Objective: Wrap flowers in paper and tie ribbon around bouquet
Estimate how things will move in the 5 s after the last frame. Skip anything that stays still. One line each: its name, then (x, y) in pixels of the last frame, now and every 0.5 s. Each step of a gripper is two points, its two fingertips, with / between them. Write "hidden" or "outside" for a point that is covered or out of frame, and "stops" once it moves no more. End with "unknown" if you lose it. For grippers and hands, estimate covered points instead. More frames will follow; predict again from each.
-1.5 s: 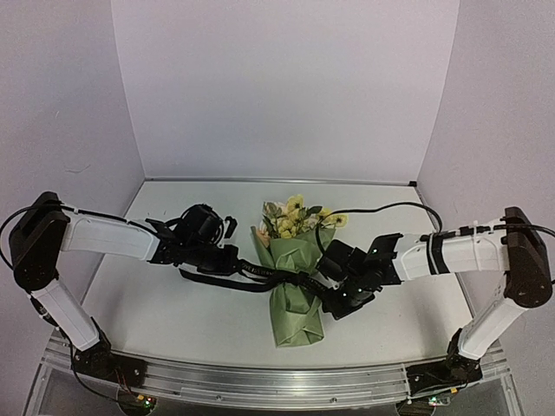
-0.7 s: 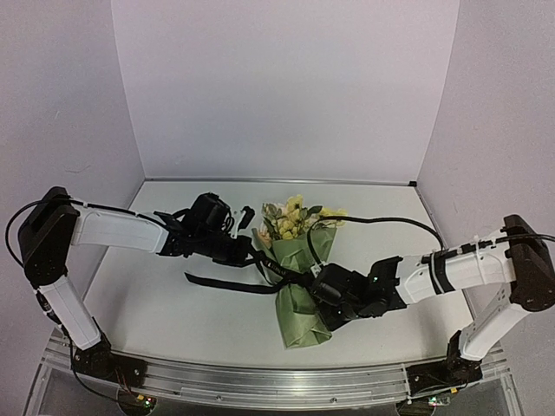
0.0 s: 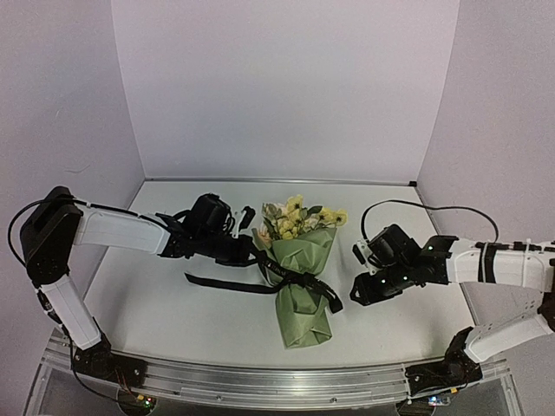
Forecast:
robot's left gripper: (261, 258)/(262, 258) (264, 257)/(265, 257) (264, 256)/(266, 256) (241, 271)/(261, 267) (236, 290)/(250, 278) (252, 286)/(261, 274) (262, 280)/(267, 273) (262, 277)/(262, 277) (258, 273)/(258, 273) (257, 273)/(257, 273) (256, 265)/(256, 265)
robot's right gripper: (351, 297)/(362, 294) (333, 304)/(345, 300) (326, 296)/(333, 292) (318, 291)/(318, 291) (320, 289)/(320, 289) (323, 289)/(323, 289) (323, 289)/(323, 289) (325, 286)/(325, 286) (331, 284)/(331, 284) (345, 279)/(346, 279) (370, 271)/(371, 271)

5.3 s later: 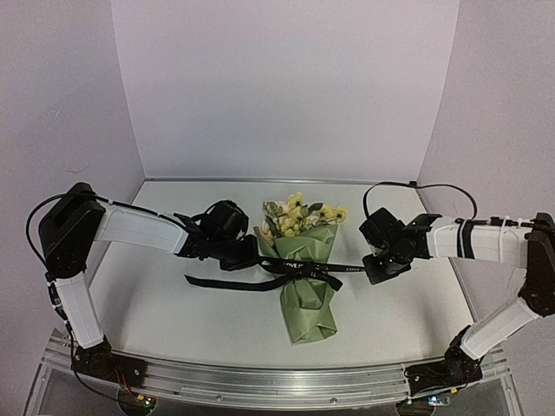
green-wrapped flower bouquet: (302, 264) (302, 264) (302, 264) (302, 264) (302, 264) (316, 263) (319, 263) (308, 266) (293, 269) (305, 271) (311, 270)
black printed ribbon: (280, 275) (281, 274) (281, 274) (281, 274) (279, 276) (293, 275) (292, 275) (278, 276) (264, 277) (278, 280) (280, 281)
robot's left gripper: (258, 260)/(259, 260) (263, 253)/(263, 253) (263, 253)/(264, 253) (264, 253)/(264, 253) (257, 253)/(257, 253) (256, 256)/(256, 256) (261, 265)/(262, 265) (267, 263)/(267, 263) (249, 258)/(249, 258) (242, 263)/(242, 263) (242, 268)/(243, 268)
robot's right gripper: (378, 272)/(378, 272) (365, 277)/(375, 273) (327, 280)/(337, 274) (323, 274)/(325, 273) (306, 280)/(306, 280) (338, 260)/(338, 260) (349, 282)/(350, 282) (334, 296)/(334, 296) (311, 281)/(311, 281) (337, 289)/(337, 289) (347, 290)/(347, 290)

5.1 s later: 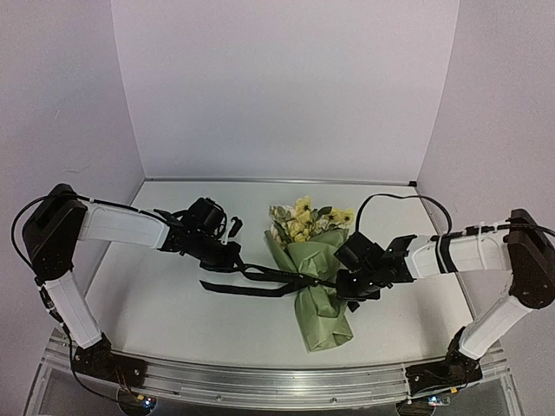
green-wrapped flower bouquet: (312, 270) (309, 269) (312, 259) (311, 261) (308, 268) (306, 272) (297, 276) stops
black printed ribbon: (280, 282) (277, 282) (277, 273) (273, 276) (267, 282) (265, 285) (264, 290) stops
robot's left gripper: (242, 268)/(243, 268) (234, 272)/(234, 272) (235, 271)/(235, 271) (226, 274)/(226, 274) (221, 274)/(222, 274) (222, 273)/(223, 272) (216, 270)/(216, 270) (216, 270)/(216, 270) (217, 267)/(217, 267) (217, 267)/(218, 267) (221, 261)/(233, 260)
robot's right gripper: (344, 292)/(344, 292) (332, 278)/(332, 278) (340, 256)/(340, 256) (310, 268)/(310, 268) (337, 289)/(337, 289) (342, 296)/(342, 296) (307, 299)/(316, 296) (339, 308)/(353, 303) (315, 311)/(327, 305) (311, 302)/(314, 300) (317, 294)/(317, 294)

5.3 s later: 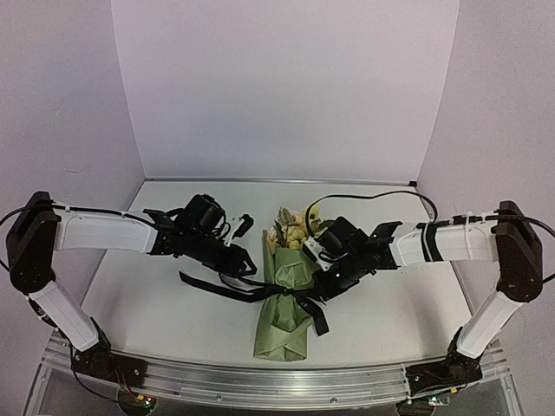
green-wrapped flower bouquet: (293, 278) (293, 278) (300, 279) (305, 278) stops
black printed ribbon: (264, 292) (264, 292) (272, 296) (278, 296) (282, 296) stops
robot's left gripper: (245, 268)/(255, 271) (283, 279)/(288, 285) (291, 289)/(294, 295) (295, 288)/(297, 292) stops
robot's right gripper: (315, 293)/(317, 292) (317, 292)/(317, 292) (322, 289)/(322, 289) (334, 282)/(334, 282) (350, 278)/(350, 278) (365, 272)/(365, 272) (354, 288)/(367, 285) (343, 317)/(358, 310) (356, 309)/(356, 309) (359, 290)/(359, 290) (357, 294)/(358, 294)

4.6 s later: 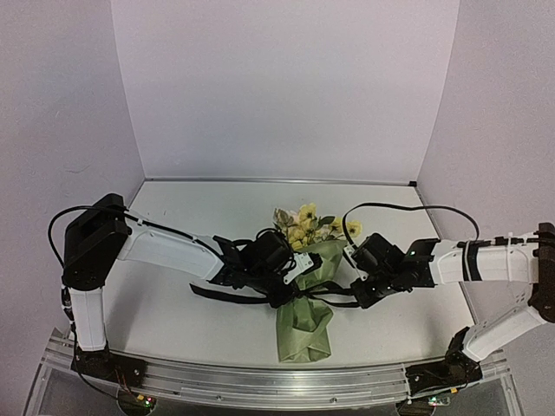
robot's left gripper: (295, 290)/(297, 294) (295, 292)/(297, 296) (295, 292)/(297, 296) (295, 292)/(297, 296) (296, 292)/(298, 296) (296, 293)/(298, 297) (296, 293)/(298, 297) (297, 294)/(300, 298) (298, 294)/(300, 298) (275, 280)/(287, 290) (253, 284)/(272, 282)
robot's right gripper: (361, 290)/(361, 290) (353, 297)/(358, 294) (351, 310)/(368, 305) (345, 307)/(361, 308) (348, 314)/(364, 317) (353, 317)/(354, 317) (364, 294)/(365, 294) (370, 288)/(370, 288) (373, 283)/(373, 283) (374, 288)/(374, 287) (373, 291)/(373, 290)

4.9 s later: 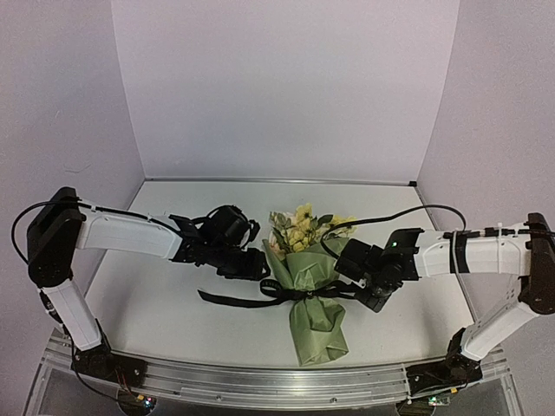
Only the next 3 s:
green-wrapped flower bouquet: (310, 280) (310, 280) (310, 280) (300, 274) (298, 277) stops
black printed ribbon: (287, 294) (287, 294) (286, 295) (275, 287) (275, 292) (276, 294) (277, 296)
robot's left gripper: (252, 273)/(270, 274) (256, 294)/(274, 290) (264, 288)/(266, 287) (237, 273)/(237, 272) (230, 272)/(231, 272) (218, 278)/(236, 275) (203, 216)/(234, 209)
robot's right gripper: (374, 290)/(374, 290) (374, 291)/(374, 291) (373, 291)/(373, 291) (364, 290)/(364, 290) (355, 299)/(355, 299) (348, 307)/(373, 290) (358, 276)/(389, 267)

